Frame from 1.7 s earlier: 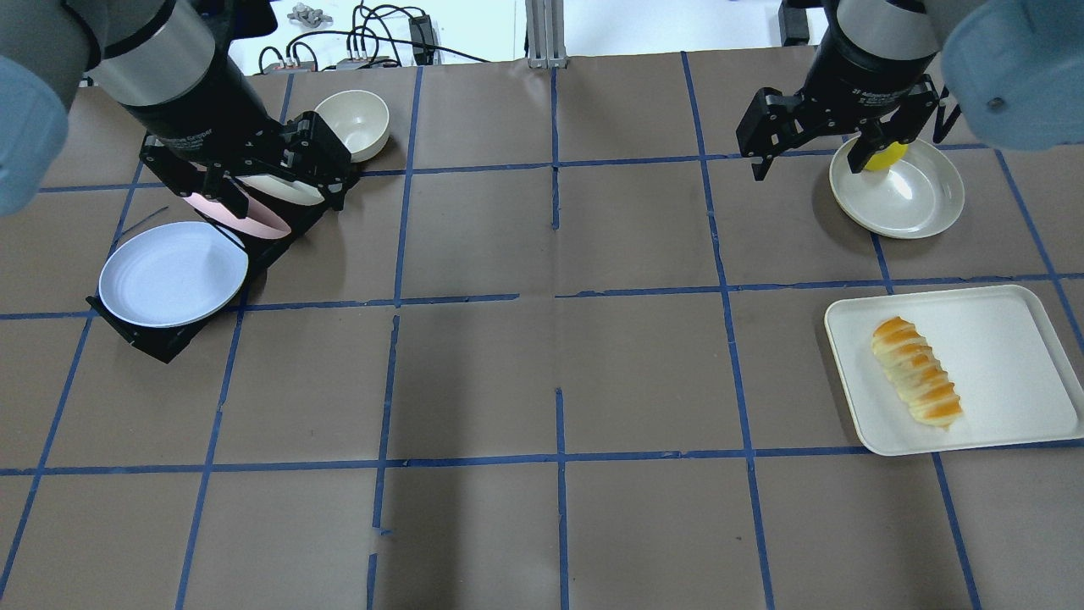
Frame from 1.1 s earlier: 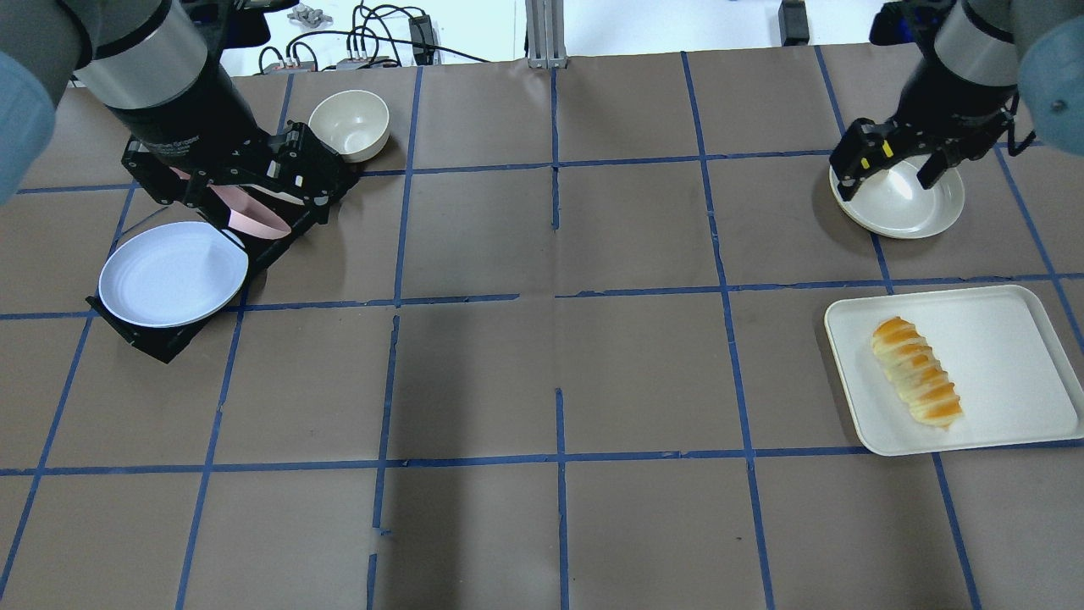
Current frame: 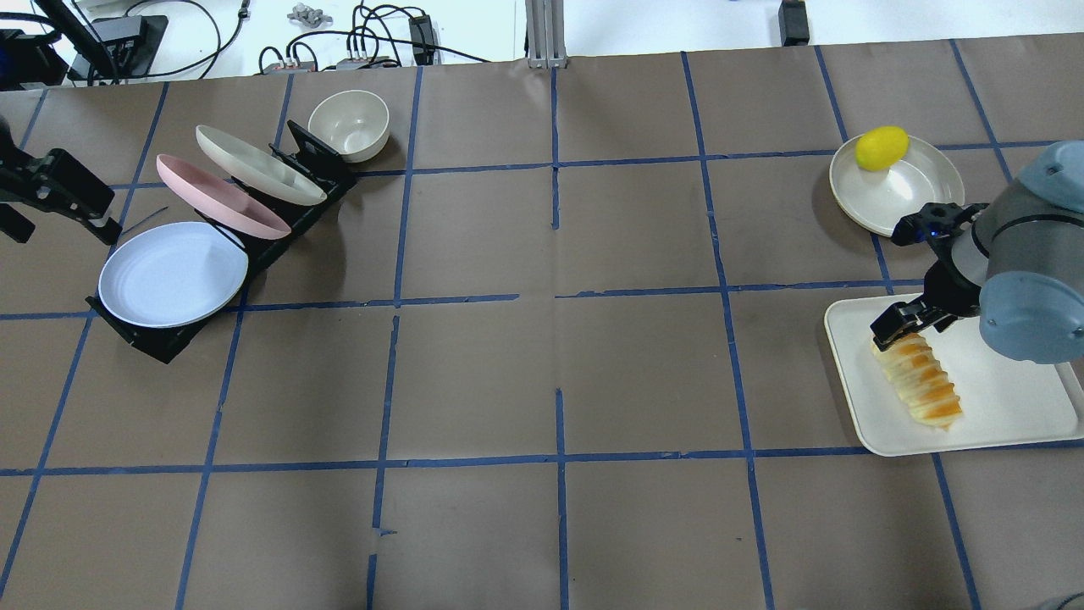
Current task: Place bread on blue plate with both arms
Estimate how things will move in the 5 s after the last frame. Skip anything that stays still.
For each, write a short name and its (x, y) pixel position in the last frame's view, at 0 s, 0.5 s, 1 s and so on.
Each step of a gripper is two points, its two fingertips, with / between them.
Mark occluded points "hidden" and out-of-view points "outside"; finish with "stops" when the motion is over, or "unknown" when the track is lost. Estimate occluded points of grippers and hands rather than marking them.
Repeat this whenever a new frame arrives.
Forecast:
ridged golden bread: (916, 371) (917, 372) (918, 375) (920, 376) (962, 316) (1010, 248) (917, 191) (829, 191) (817, 212) (810, 235) (801, 235)
light blue plate: (173, 274) (173, 274) (173, 274) (173, 274) (173, 274) (173, 274) (159, 273) (127, 270) (191, 274) (261, 279) (368, 270)
robot's left gripper: (34, 234)/(116, 237) (1, 239)/(67, 239) (15, 234)/(65, 233) (68, 254)/(108, 249) (98, 267)/(131, 261) (115, 268)/(124, 266) (103, 260)/(105, 260) (71, 257)/(73, 256) (76, 261)/(78, 261) (182, 264)/(185, 264) (321, 253)/(324, 253)
robot's right gripper: (880, 342)/(934, 326) (880, 348)/(932, 332) (884, 350)/(925, 338) (898, 348)/(906, 346) (934, 310)/(940, 308) (989, 214)/(997, 212) (897, 142)/(906, 141) (814, 139)/(823, 139) (803, 153)/(812, 153) (797, 188)/(805, 188) (792, 192)/(800, 192)

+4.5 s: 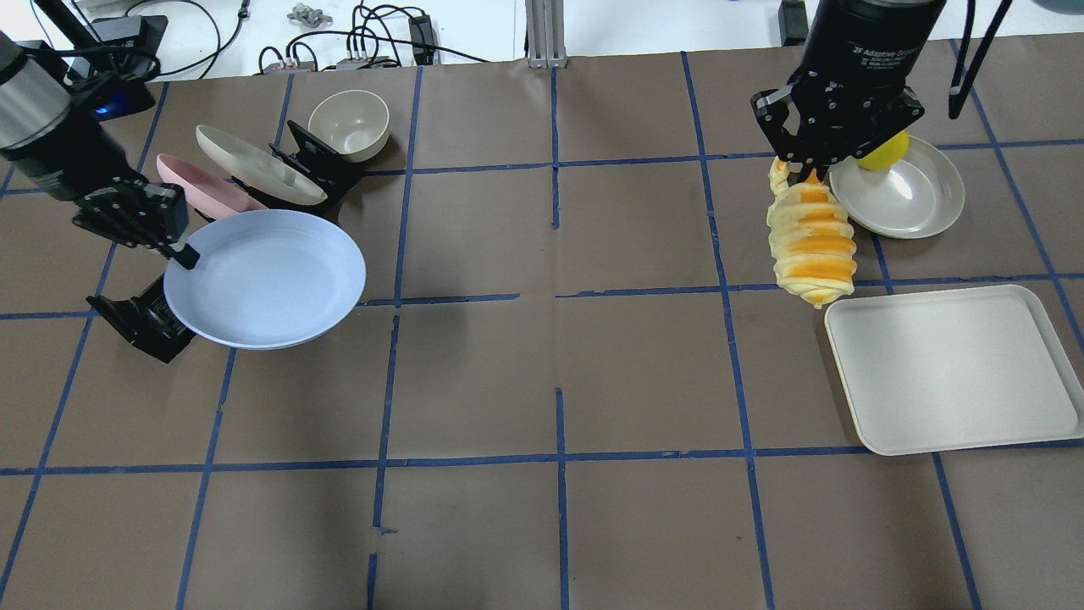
ridged golden bread: (810, 236) (801, 235) (784, 236) (748, 242) (713, 249) (675, 255) (628, 261) (595, 264) (574, 264) stops
light blue plate: (264, 280) (373, 270) (460, 264) (496, 269) (532, 274) (561, 278) stops
robot's left gripper: (188, 264)/(191, 263) (327, 252)/(330, 252) (434, 244)/(437, 244) (489, 252)/(492, 252) (492, 250)/(504, 251) (397, 220)/(451, 217) (267, 221)/(342, 221) (216, 204)/(303, 205) (213, 214)/(302, 216) stops
robot's right gripper: (796, 189)/(805, 188) (791, 192)/(800, 192) (770, 190)/(779, 190) (719, 203)/(726, 203) (685, 214)/(691, 214) (665, 210)/(671, 210) (611, 221)/(617, 221) (590, 235)/(596, 235) (565, 234)/(571, 234) (549, 230)/(572, 230) (536, 227)/(596, 226)

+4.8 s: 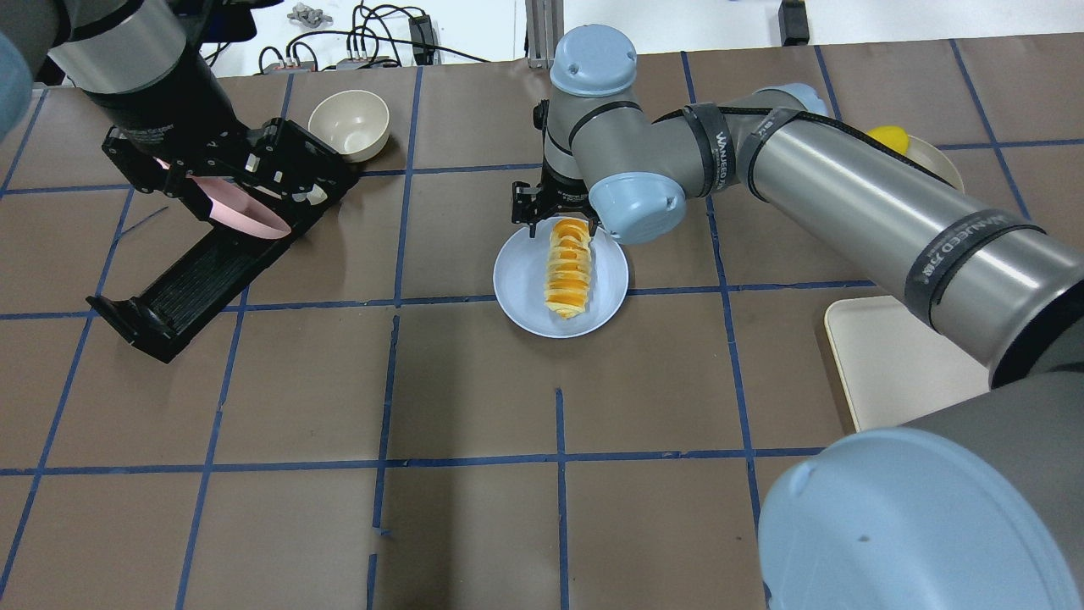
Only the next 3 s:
robot's right gripper: (538, 231)/(587, 230) (566, 184)/(629, 177) (653, 114)/(726, 107) (729, 97)/(812, 77) (776, 171)/(869, 155) (793, 205)/(890, 189) (795, 213)/(892, 198)

